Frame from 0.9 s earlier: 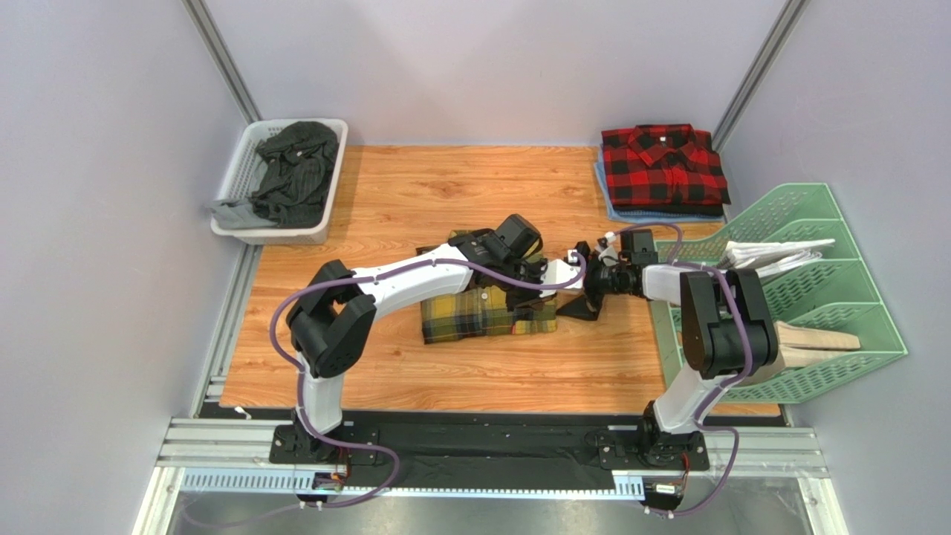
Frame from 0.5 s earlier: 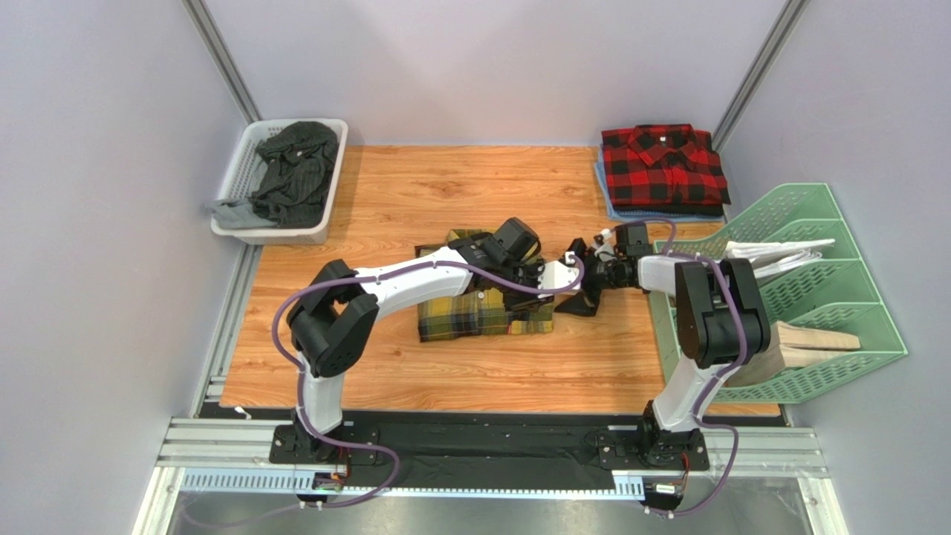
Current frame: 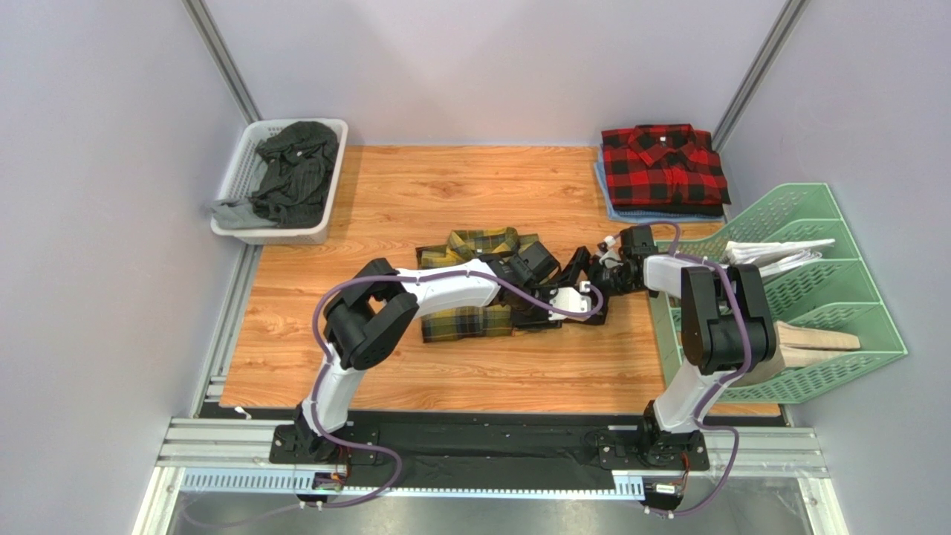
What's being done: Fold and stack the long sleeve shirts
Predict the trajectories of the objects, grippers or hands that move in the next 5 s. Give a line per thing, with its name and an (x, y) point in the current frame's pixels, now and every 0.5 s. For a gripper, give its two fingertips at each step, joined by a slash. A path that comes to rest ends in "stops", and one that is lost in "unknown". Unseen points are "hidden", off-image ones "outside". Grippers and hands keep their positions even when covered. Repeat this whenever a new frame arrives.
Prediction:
yellow plaid shirt: (484, 288) (484, 288) (485, 288) (500, 261) (553, 200) (595, 174) (610, 150) (625, 141) (634, 135) (640, 139) (649, 142)
robot's left gripper: (538, 319)/(537, 333) (535, 321)/(535, 321) (537, 315)/(537, 315) (527, 290)/(529, 319) (477, 271)/(487, 305) (468, 283)/(479, 314) (465, 282)/(476, 313) (460, 283)/(472, 314) (459, 282)/(470, 313) stops
robot's right gripper: (543, 292)/(562, 318) (539, 292)/(557, 318) (517, 281)/(531, 303) (523, 277)/(523, 277) (577, 194)/(577, 194) (620, 166)/(620, 166) (629, 142)/(629, 142) (641, 139)/(641, 139) (652, 135)/(652, 135) (674, 129)/(674, 129) (691, 133)/(691, 133)

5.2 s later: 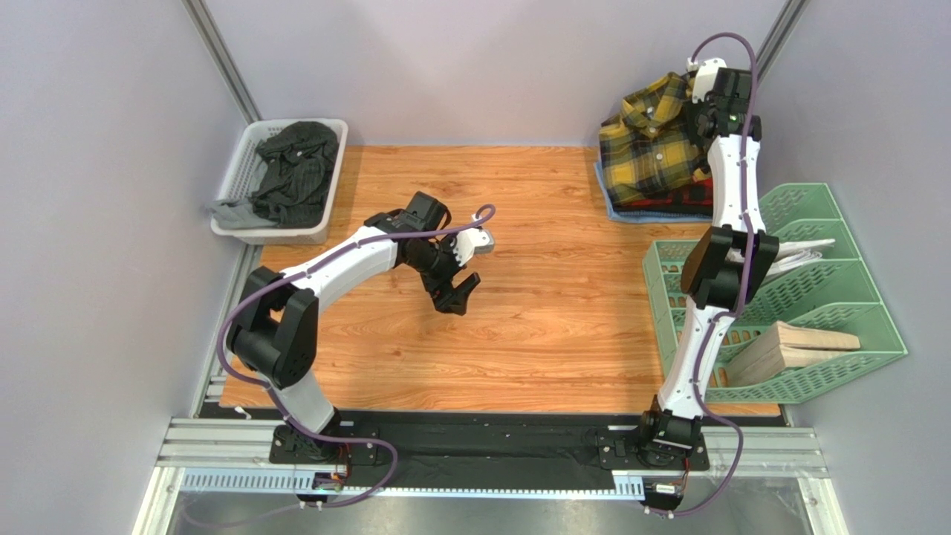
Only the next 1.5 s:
robot's left gripper: (453, 283)/(465, 312) (450, 283)/(464, 310) (429, 251)/(449, 274) (413, 235)/(439, 255)
robot's right gripper: (703, 135)/(703, 135) (703, 132)/(744, 126) (722, 82)/(756, 79) (630, 176)/(662, 177)

